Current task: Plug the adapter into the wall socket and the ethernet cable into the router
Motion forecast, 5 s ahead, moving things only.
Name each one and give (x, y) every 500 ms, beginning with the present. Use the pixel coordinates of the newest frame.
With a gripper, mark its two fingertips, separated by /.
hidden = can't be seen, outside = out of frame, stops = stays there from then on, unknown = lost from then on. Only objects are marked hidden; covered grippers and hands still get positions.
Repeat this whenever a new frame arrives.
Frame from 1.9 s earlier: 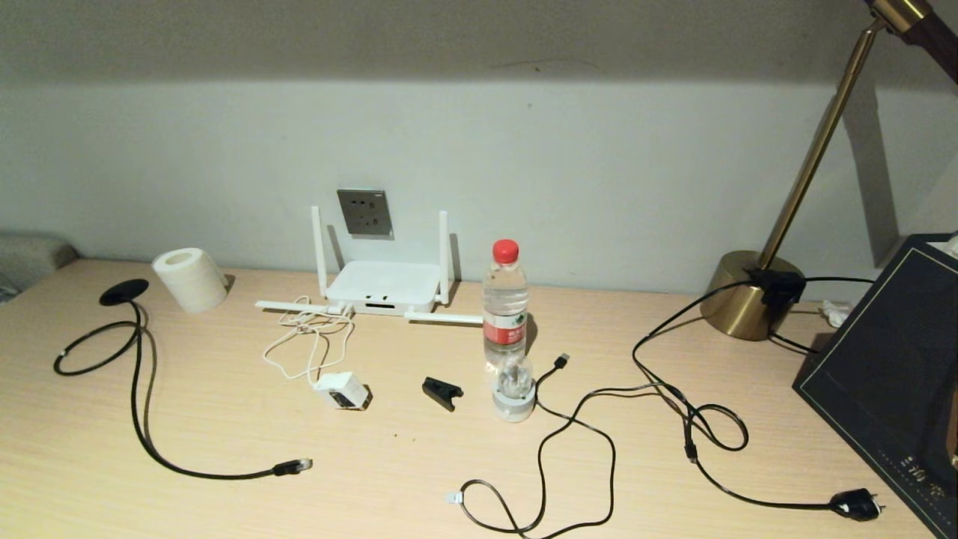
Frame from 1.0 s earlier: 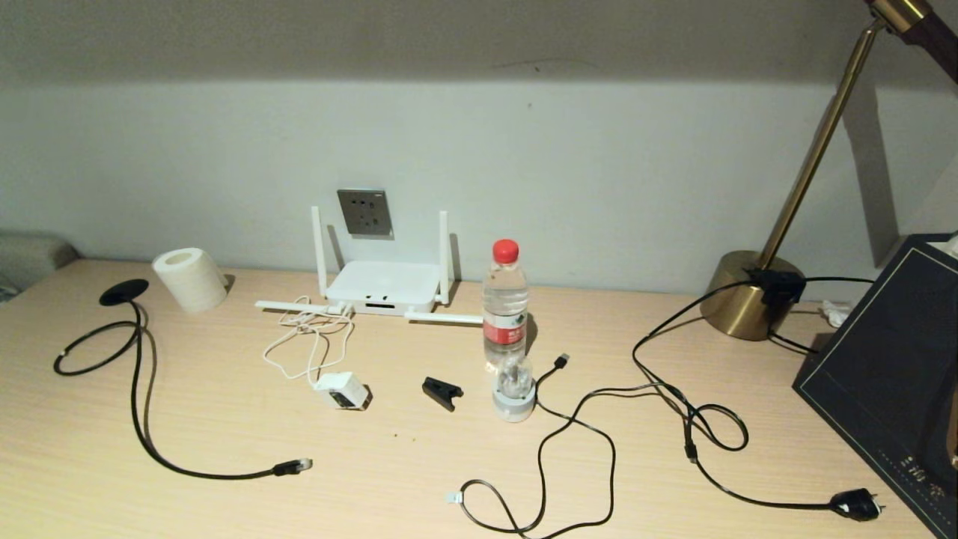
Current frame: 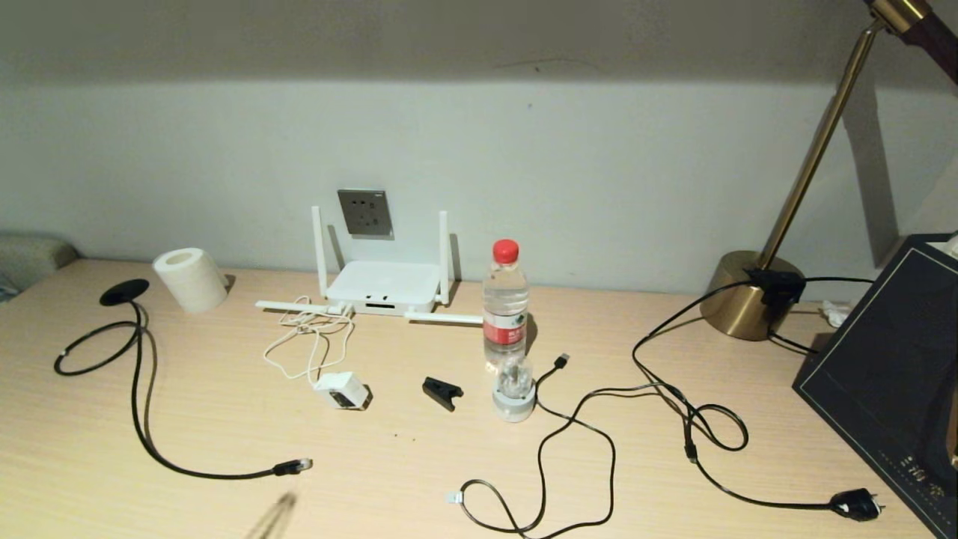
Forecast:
black robot gripper: outside (281, 205)/(307, 229) (314, 272)/(319, 324) (342, 329)/(326, 401) (355, 358)/(325, 434) (362, 368)/(328, 441) (360, 372)/(326, 444) (358, 373)/(325, 444) (359, 373)/(326, 440) (359, 377)/(328, 437) (351, 382)/(338, 417)

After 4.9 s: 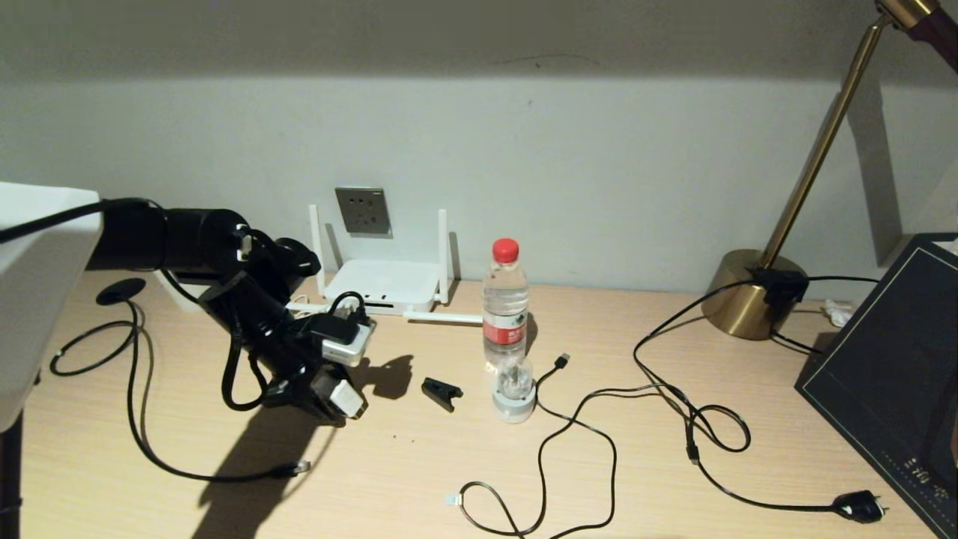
white power adapter: (340, 394) (290, 362) (239, 330) (206, 301) (238, 287) (279, 270) (326, 250) (349, 238) (347, 234) stops
black robot gripper: (356, 386)/(343, 422) (314, 352)/(303, 381) (271, 317)/(264, 339) (239, 286)/(238, 301) (251, 272)/(267, 277) (281, 257)/(302, 258) (323, 241)/(342, 242) (345, 231)/(363, 232) (343, 228)/(361, 229) stops

